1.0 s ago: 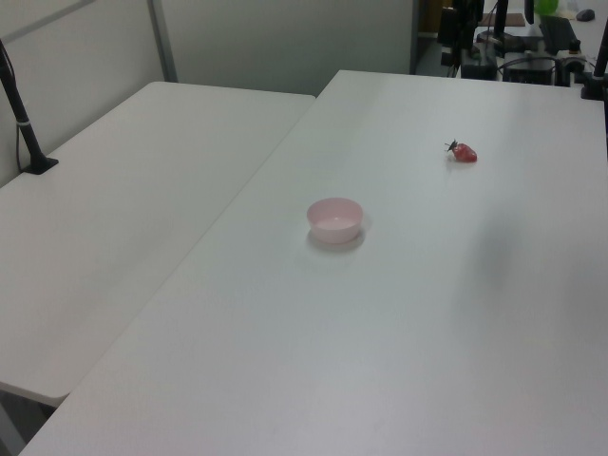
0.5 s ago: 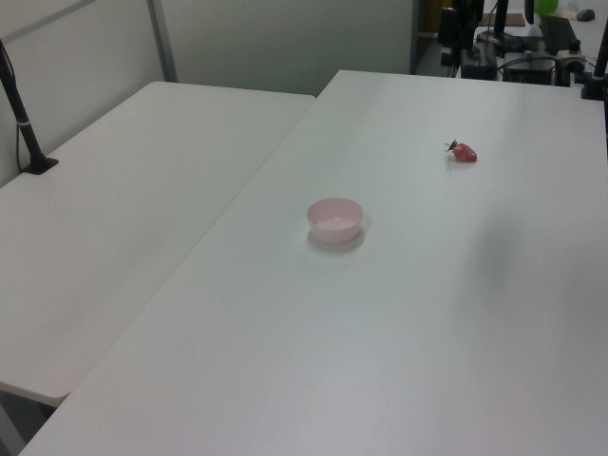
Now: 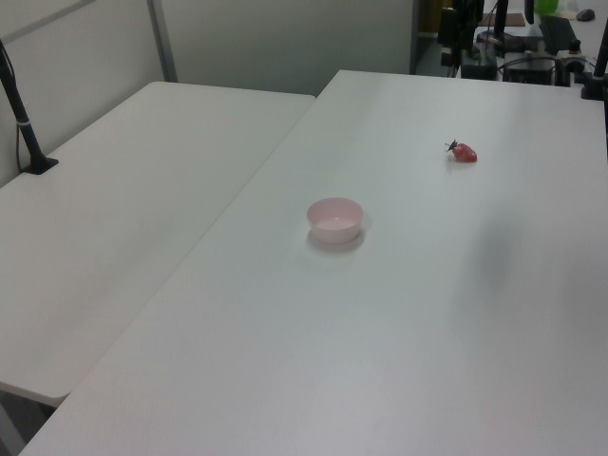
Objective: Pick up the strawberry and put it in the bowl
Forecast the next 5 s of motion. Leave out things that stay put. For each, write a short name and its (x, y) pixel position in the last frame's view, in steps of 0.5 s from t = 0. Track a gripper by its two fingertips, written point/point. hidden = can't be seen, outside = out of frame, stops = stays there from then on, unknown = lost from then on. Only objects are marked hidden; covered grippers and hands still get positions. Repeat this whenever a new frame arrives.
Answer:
red strawberry: (463, 152) (463, 152) (463, 152) (463, 152) (463, 152) (462, 153) (462, 155) (439, 147) (390, 144) (359, 168) (347, 190)
gripper: (465, 50)/(447, 66) (464, 49)/(450, 66) (480, 48)/(469, 68) (483, 76)/(473, 95) (475, 127)/(464, 145) (475, 138)/(463, 157) (469, 154)/(460, 165) (449, 151)/(443, 158) (388, 143)/(379, 149) (363, 175)/(352, 180) (348, 186)/(336, 191)

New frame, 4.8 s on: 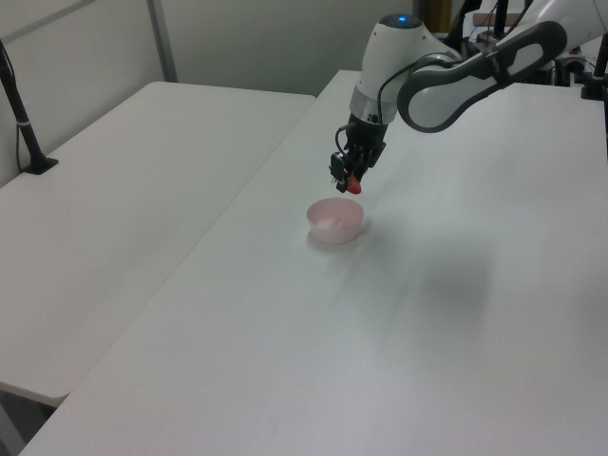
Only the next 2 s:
red strawberry: (349, 183) (343, 205) (341, 217) (333, 220) (331, 220)
gripper: (353, 186)/(340, 191) (346, 200)/(327, 208) (354, 164)/(323, 175) (411, 112)/(378, 127) (463, 58)/(439, 76)

